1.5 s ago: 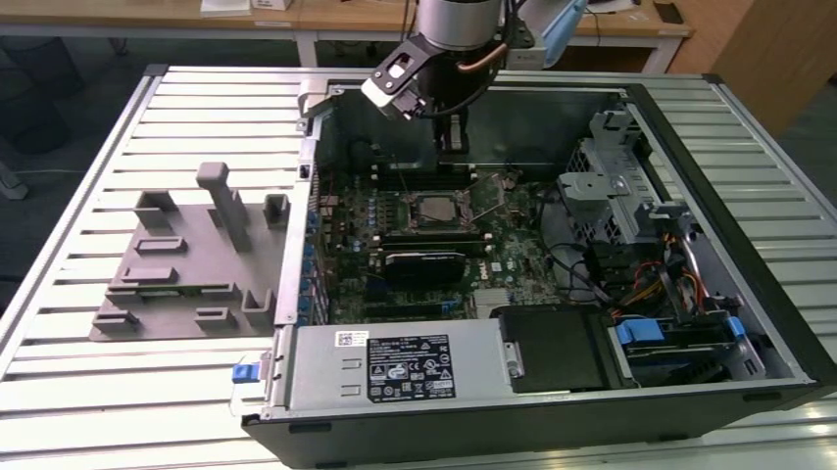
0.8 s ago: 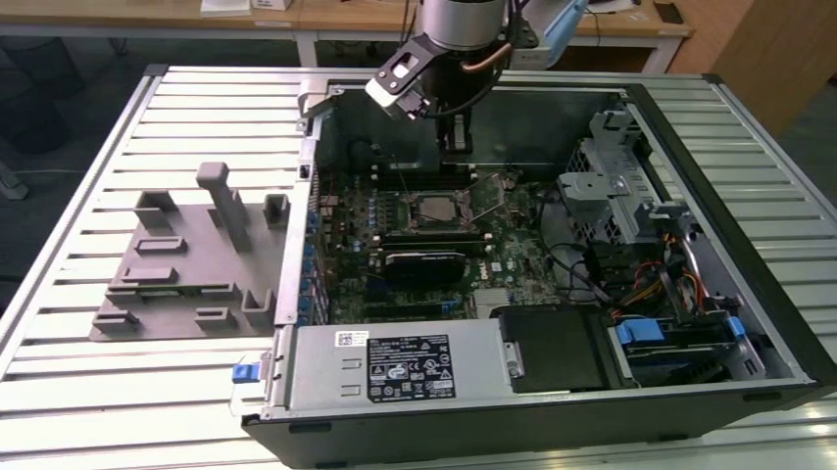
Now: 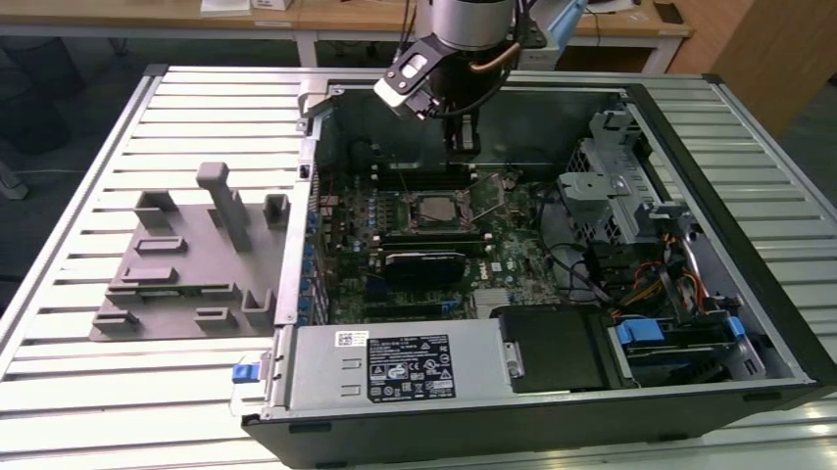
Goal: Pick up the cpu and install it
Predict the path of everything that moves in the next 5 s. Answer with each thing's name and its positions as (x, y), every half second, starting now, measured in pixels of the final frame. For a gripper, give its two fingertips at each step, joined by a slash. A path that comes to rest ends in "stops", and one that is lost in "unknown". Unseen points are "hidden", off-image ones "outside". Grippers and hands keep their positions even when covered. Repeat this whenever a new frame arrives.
gripper: (452, 179)/(452, 179) (457, 179)/(457, 179) (465, 179)/(464, 179) (473, 179)/(473, 179) (480, 179)/(480, 178) (488, 179)/(488, 178) (494, 179)/(494, 178) (501, 179)/(501, 179) (506, 180)/(506, 180) (510, 181)/(510, 181) (514, 183)/(514, 183)

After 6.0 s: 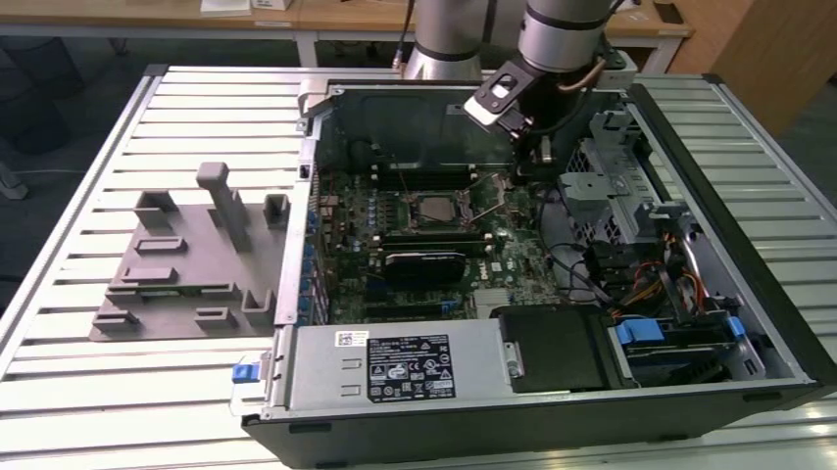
metal CPU socket lever: (492, 205) (492, 205) (492, 205) (492, 205) (492, 205) (490, 204) (485, 202) (479, 200) (473, 196) (468, 195) (462, 196)
gripper: (516, 189)/(516, 189) (515, 193)/(515, 193) (513, 197)/(513, 196) (513, 197)/(513, 196) (508, 197)/(508, 196) (503, 197)/(502, 196) (497, 197)/(497, 196) (492, 197)/(492, 197) (485, 197)/(485, 197) (478, 197)/(477, 197) (472, 197)/(472, 197)

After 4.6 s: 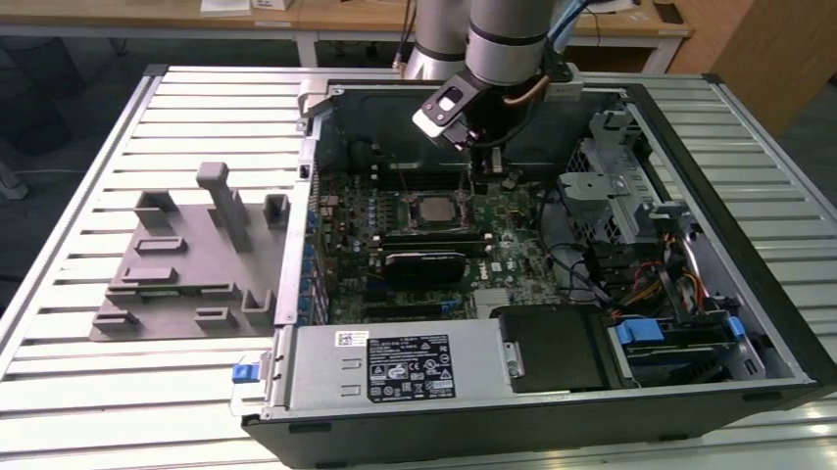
metal CPU socket lever: (467, 195) (461, 196) (455, 201) (449, 212) (443, 221) stops
gripper: (476, 197)/(476, 197) (470, 197)/(470, 197) (464, 197)/(464, 197) (457, 198)/(457, 197) (450, 201)/(450, 200) (443, 204)/(443, 204) stops

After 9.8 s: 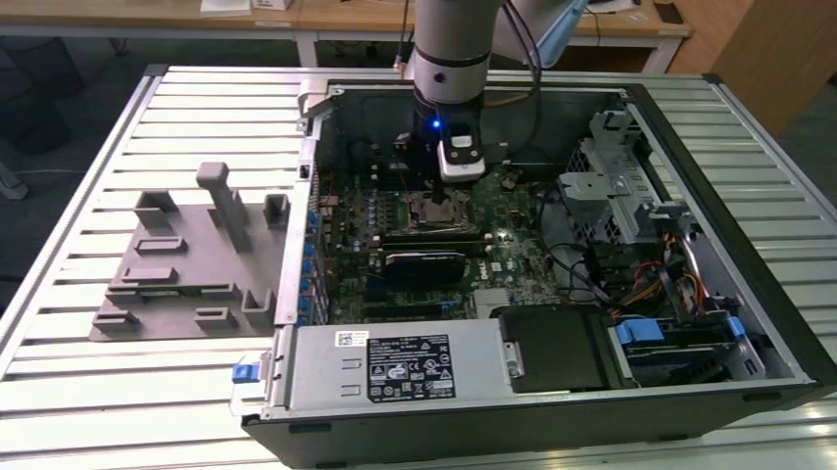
gripper: (438, 205)/(438, 205) (438, 205)/(438, 205) (438, 205)/(437, 205) (438, 205)/(437, 205) (437, 205)/(437, 205) (436, 205)/(436, 205) (432, 205)/(432, 205) (427, 205)/(427, 205) (422, 205)/(421, 205) stops

